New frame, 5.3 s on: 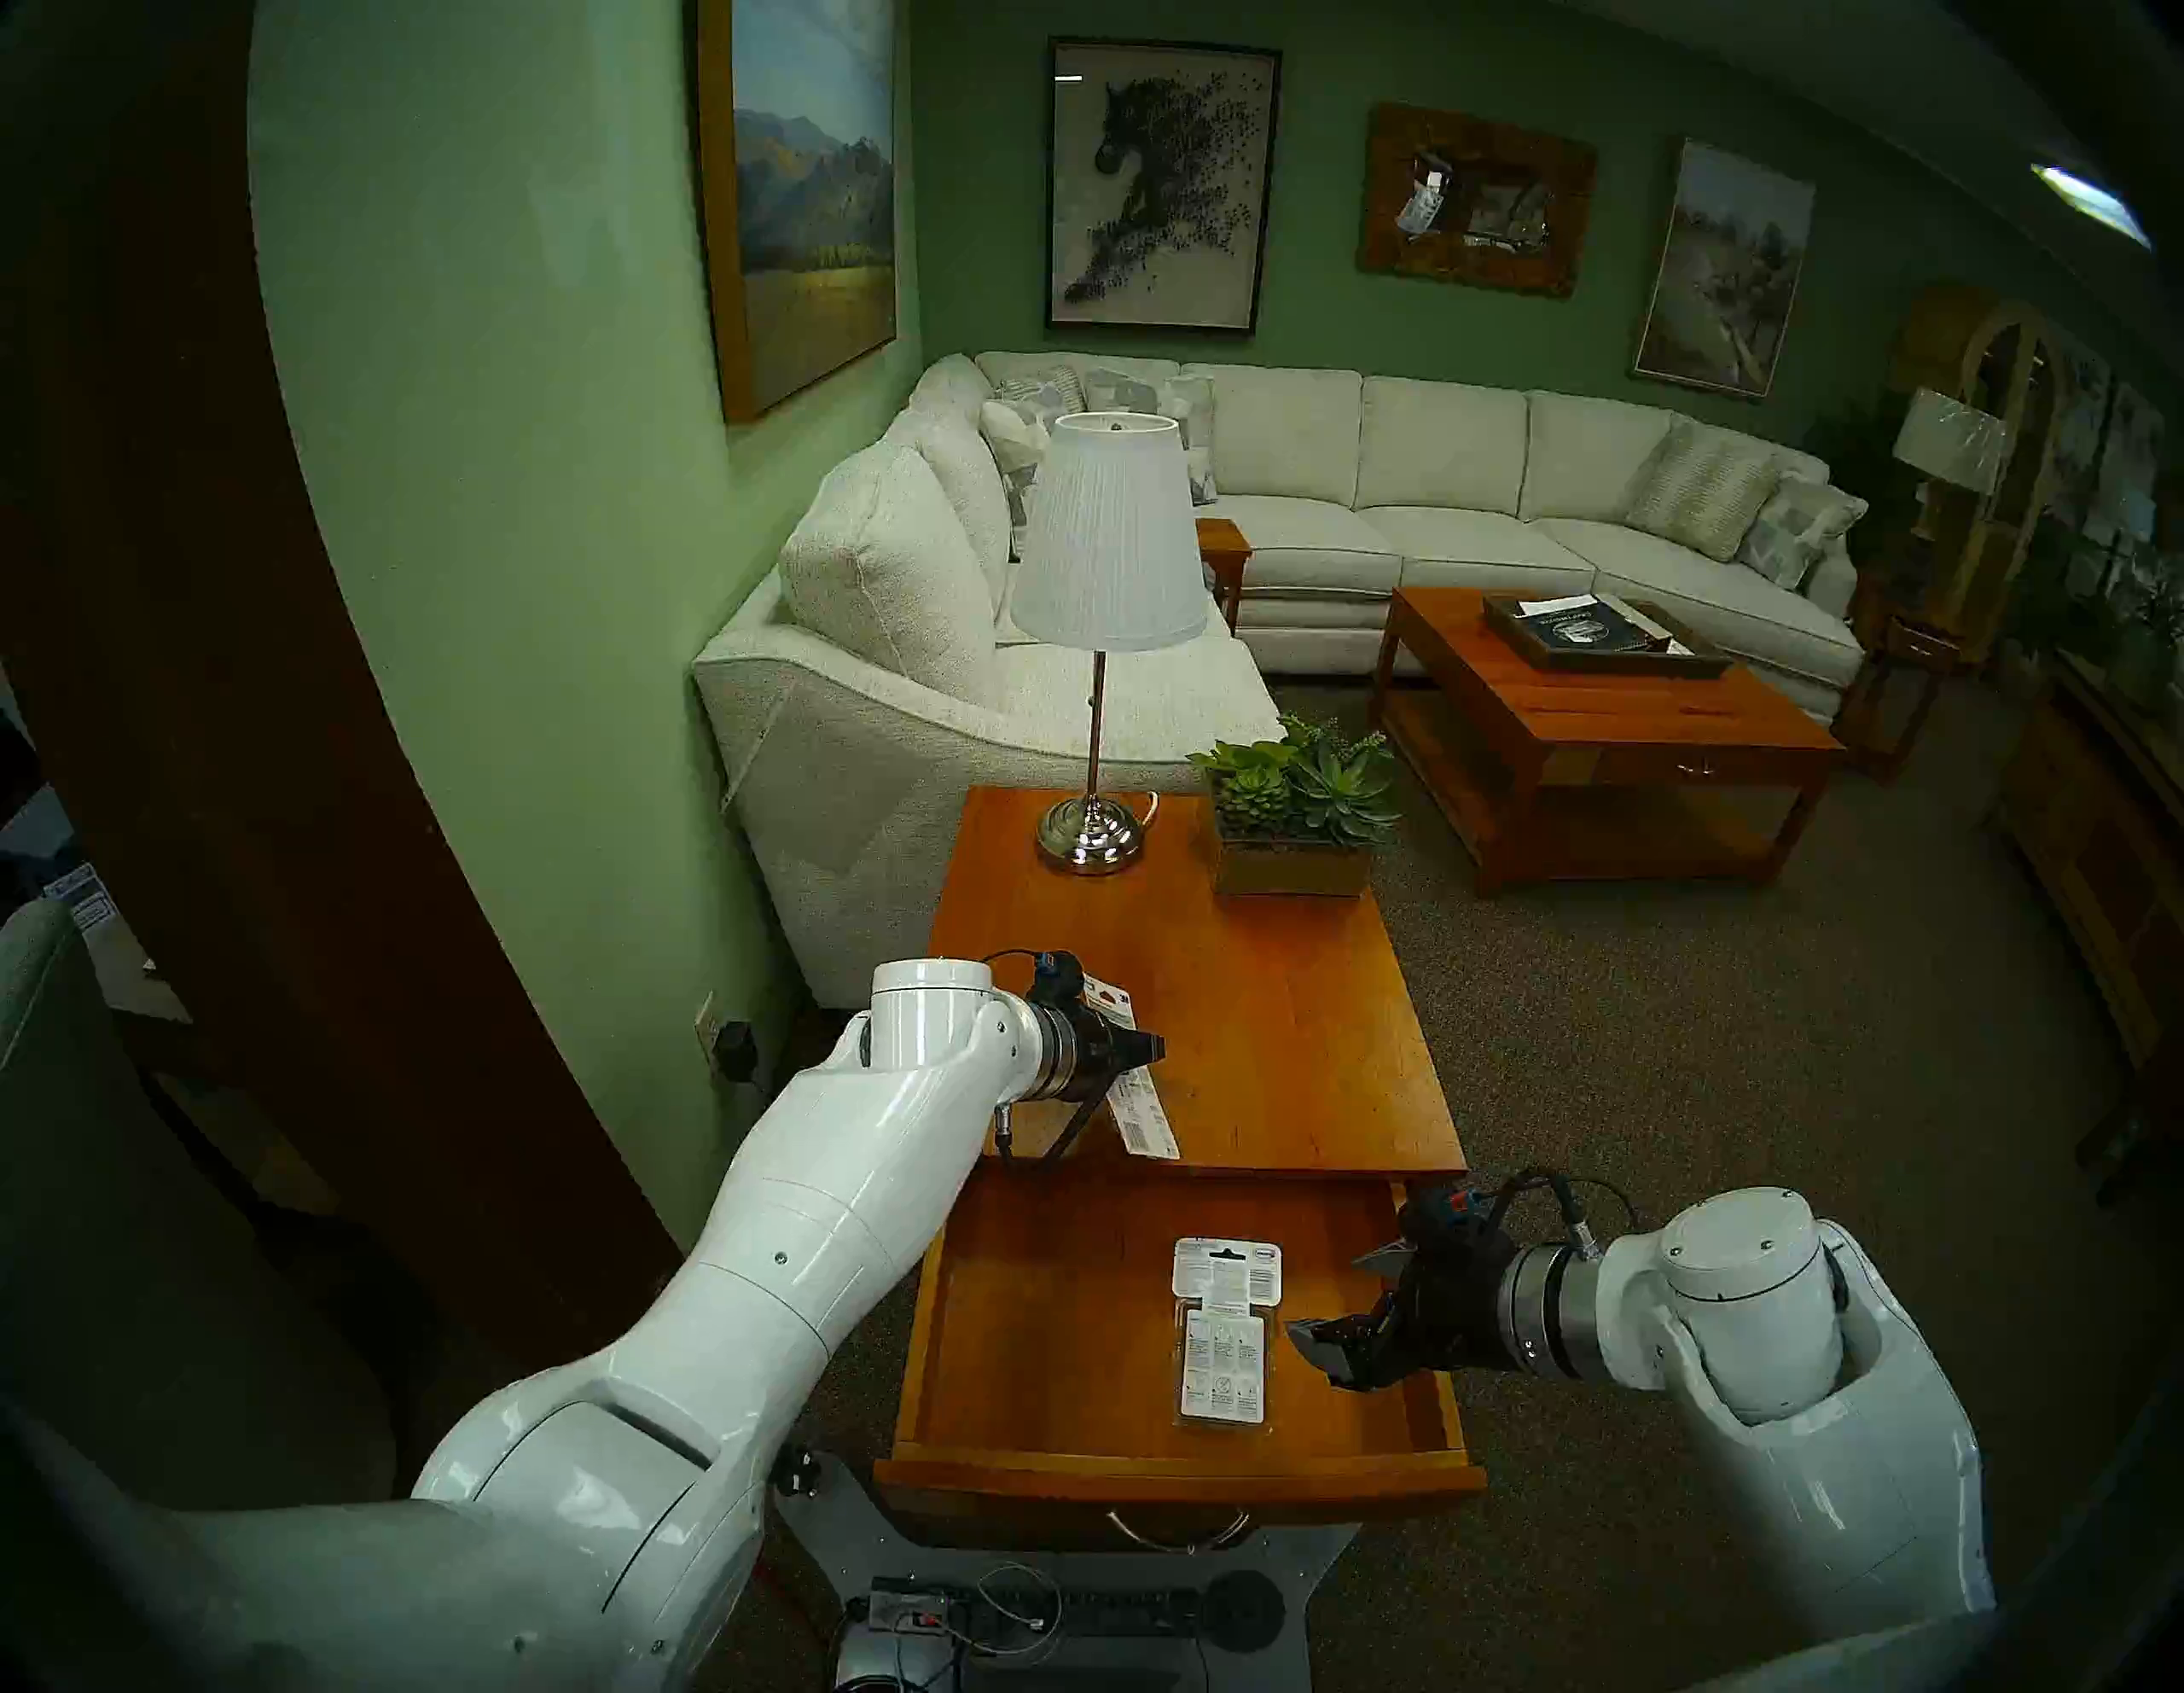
robot's left gripper: [1109, 1052]/[1121, 1051] [1080, 1034]/[1105, 1034] [1028, 995]/[1104, 998] [1040, 1060]/[1114, 1081] [1016, 1096]/[1086, 1127] [1041, 1213]/[1103, 1261] [1024, 1267]/[1078, 1339] [964, 1237]/[1026, 1317] [939, 1264]/[1004, 1344] stops
robot's right gripper: [1398, 1275]/[1334, 1335] [1398, 1275]/[1334, 1334] [1398, 1274]/[1334, 1334] [1398, 1275]/[1334, 1335] [1399, 1279]/[1335, 1337] [1398, 1279]/[1334, 1338] [1398, 1279]/[1334, 1338] [1397, 1276]/[1333, 1335] [1385, 1292]/[1323, 1352] [1340, 1332]/[1286, 1383] [1324, 1310]/[1268, 1356]

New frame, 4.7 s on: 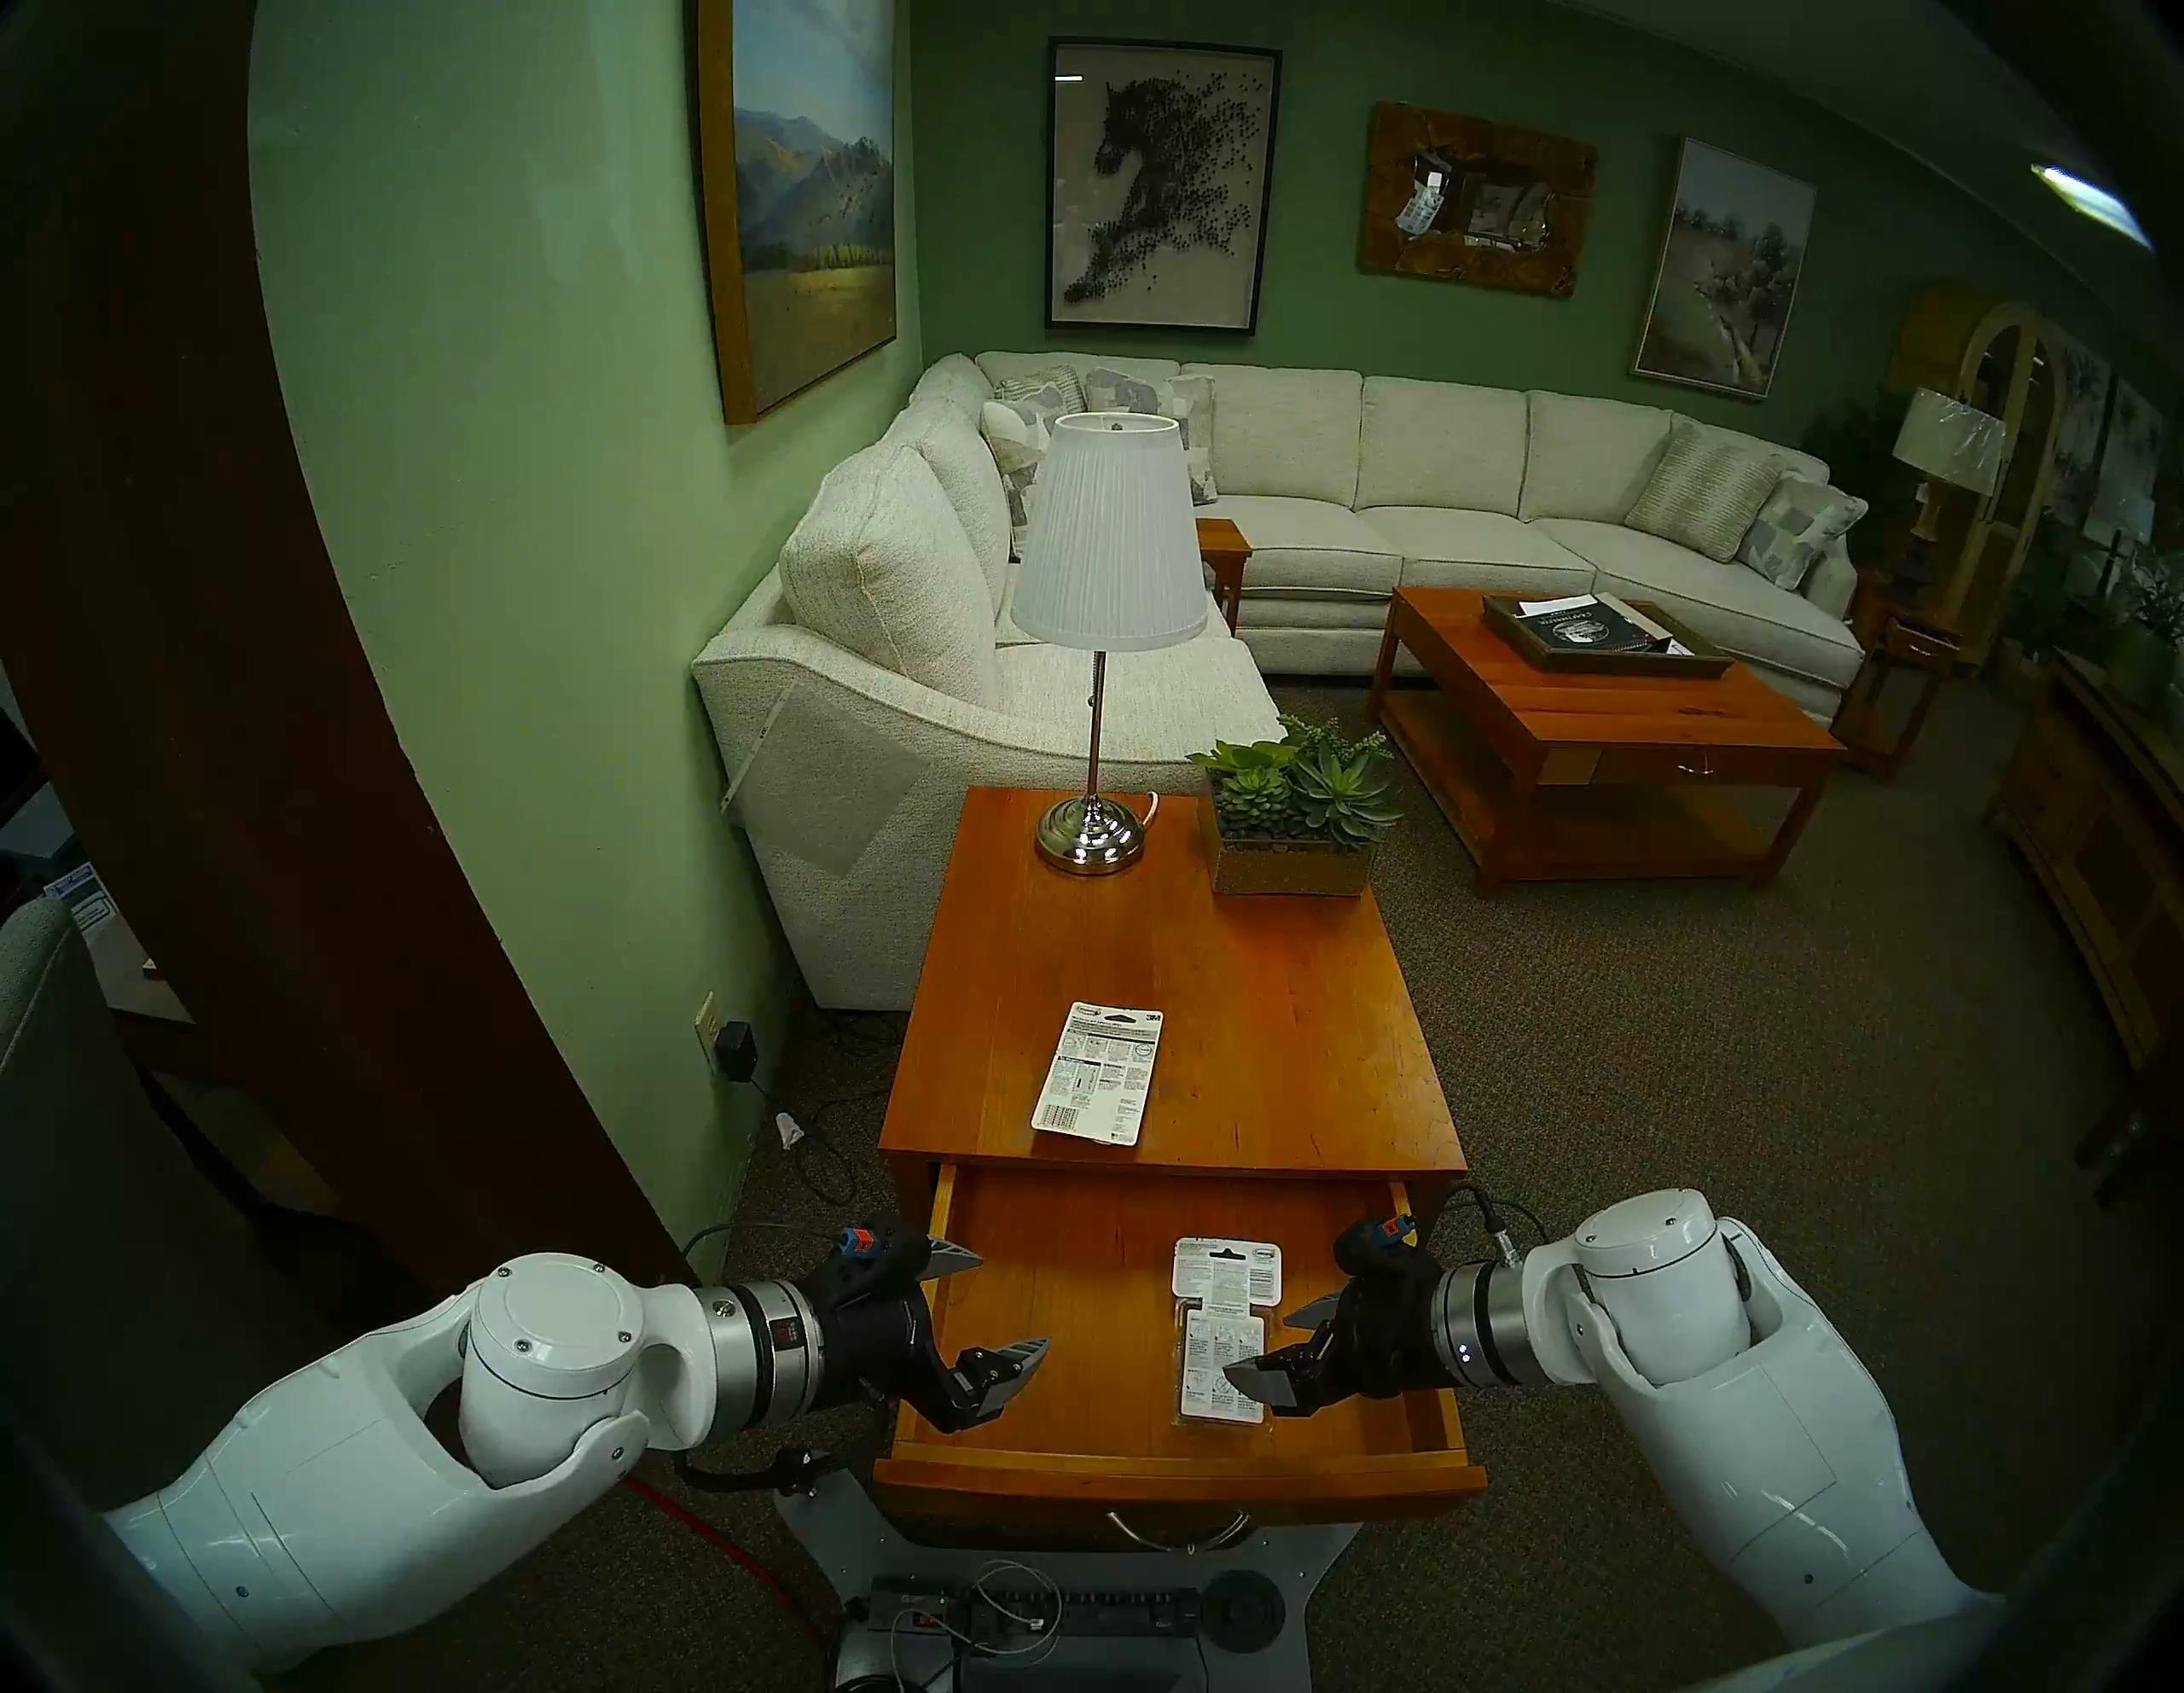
robot's right gripper: [1329, 1325]/[1274, 1373] [1321, 1300]/[1265, 1345] [1322, 1283]/[1267, 1326] [1288, 1289]/[1226, 1325] [1311, 1258]/[1246, 1286] [1353, 1269]/[1285, 1294] [1348, 1292]/[1280, 1314] [1323, 1302]/[1256, 1320] [1305, 1290]/[1237, 1307] [1310, 1259]/[1241, 1275] [1313, 1262]/[1244, 1278]

